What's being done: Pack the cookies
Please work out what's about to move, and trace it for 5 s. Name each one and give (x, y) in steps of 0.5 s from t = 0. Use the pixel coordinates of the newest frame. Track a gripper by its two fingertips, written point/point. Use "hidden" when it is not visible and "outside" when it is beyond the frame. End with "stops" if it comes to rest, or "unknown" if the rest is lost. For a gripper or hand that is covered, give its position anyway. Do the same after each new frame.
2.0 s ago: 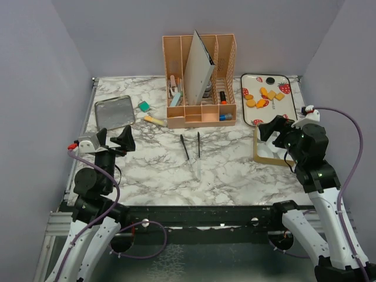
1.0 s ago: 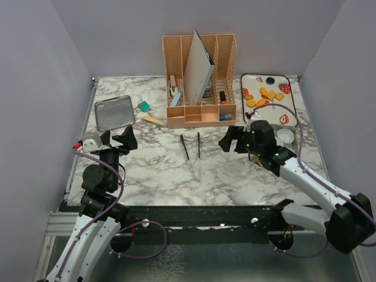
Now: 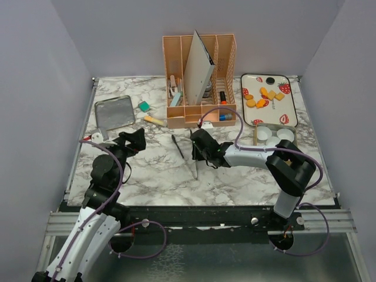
black-tipped metal tongs: (187, 154) (191, 153) (192, 151) (192, 145) (190, 145) (189, 148) stops
robot's left gripper: (126, 134)/(143, 128) (146, 147)/(159, 139) (161, 153)/(173, 145) (176, 149)/(186, 142) (182, 141)/(188, 136) (183, 137)/(185, 135) (179, 141)/(181, 138) stops
robot's right gripper: (194, 152)/(200, 152) (197, 155)/(201, 155) (198, 153)/(198, 153) (198, 148)/(198, 148) (196, 149)/(196, 148) (195, 150)/(196, 150) (192, 148)/(206, 144) (187, 157)/(202, 149) (181, 161)/(195, 152) stops

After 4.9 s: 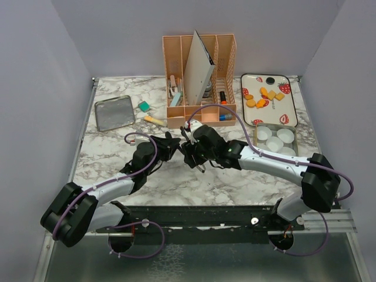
black-tipped metal tongs: (187, 149) (186, 149) (187, 150) (189, 149) (200, 141) (222, 125) (246, 108) (262, 100) stops
robot's left gripper: (179, 142)/(180, 138) (178, 142)/(179, 139) (179, 145)/(180, 139) (181, 146)/(182, 139) (163, 141)/(169, 132) (124, 125)/(142, 119) (127, 125)/(148, 124) stops
robot's right gripper: (184, 161)/(194, 154) (185, 161)/(193, 156) (186, 161)/(193, 156) (189, 161)/(196, 156) (198, 151)/(206, 146) (219, 134)/(228, 131) (246, 119)/(256, 119) (259, 109)/(268, 111) (256, 110)/(264, 112) stops

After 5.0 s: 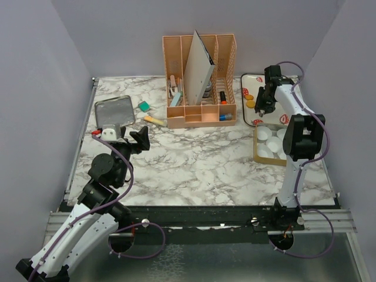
black-tipped metal tongs: (263, 102) (264, 103) (267, 103) (275, 114) (281, 131) (288, 146) (288, 152) (287, 153) (287, 153) (289, 145) (288, 130)
orange fish-shaped cookie: hidden hidden (263, 102) (270, 111) hidden hidden hidden hidden hidden (288, 156) (288, 156)
robot's right gripper: (257, 112)/(263, 114) (260, 112)/(266, 113) (263, 111)/(268, 112) (271, 120)/(277, 122) (277, 142)/(284, 144) (286, 158)/(292, 161) (284, 161)/(290, 164) (282, 162)/(288, 165) (280, 161)/(290, 166) (283, 153)/(292, 157) (285, 136)/(293, 140)

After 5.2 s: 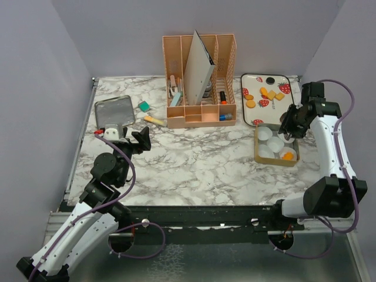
black-tipped metal tongs: (287, 125) (275, 111) (260, 102) (253, 100) (252, 104) (252, 105) (255, 107) (264, 113) (267, 132) (268, 148) (268, 151)
round orange cookie: (251, 103) (251, 103) (251, 103) hidden hidden hidden hidden hidden (264, 125) (265, 140) (266, 143)
robot's right gripper: (280, 133)/(288, 136) (262, 116)/(270, 118) (252, 111)/(261, 112) (249, 112)/(258, 113) (247, 115)/(256, 115) (249, 116)/(256, 116) (253, 116)/(259, 116) (261, 122)/(267, 122) (264, 141)/(271, 142) (266, 157)/(272, 158) (266, 161)/(272, 162)

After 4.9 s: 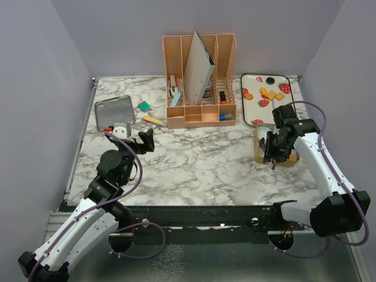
black-tipped metal tongs: (269, 151) (268, 153) (267, 153) (267, 147) (261, 121) (255, 100) (250, 96) (251, 100) (253, 103) (256, 101) (257, 97)
round orange cookie: (266, 143) hidden (263, 153) stops
robot's right gripper: (266, 161)/(272, 162) (265, 163)/(272, 165) (263, 164)/(272, 166) (264, 156)/(273, 157) (257, 129)/(267, 131) (250, 108)/(259, 110) (246, 104)/(255, 105) (249, 111)/(257, 112) (251, 115)/(259, 116) (252, 110)/(261, 111) (253, 109)/(261, 109)

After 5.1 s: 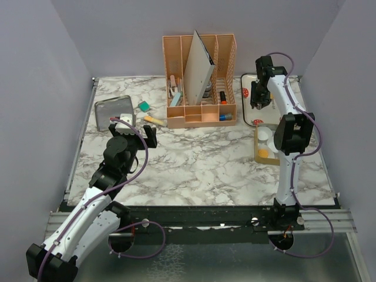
black-tipped metal tongs: (257, 96) (257, 97) (257, 98) (257, 99) (257, 100) (258, 101) (263, 109) (271, 124) (274, 139) (274, 147) (274, 150)
robot's right gripper: (254, 108)/(260, 108) (253, 108)/(261, 109) (253, 110)/(261, 110) (254, 110)/(261, 111) (253, 112)/(260, 112) (254, 113)/(259, 113) (260, 117)/(266, 117) (268, 135)/(274, 136) (271, 151)/(276, 152) (272, 157)/(277, 158) (269, 157)/(278, 159)

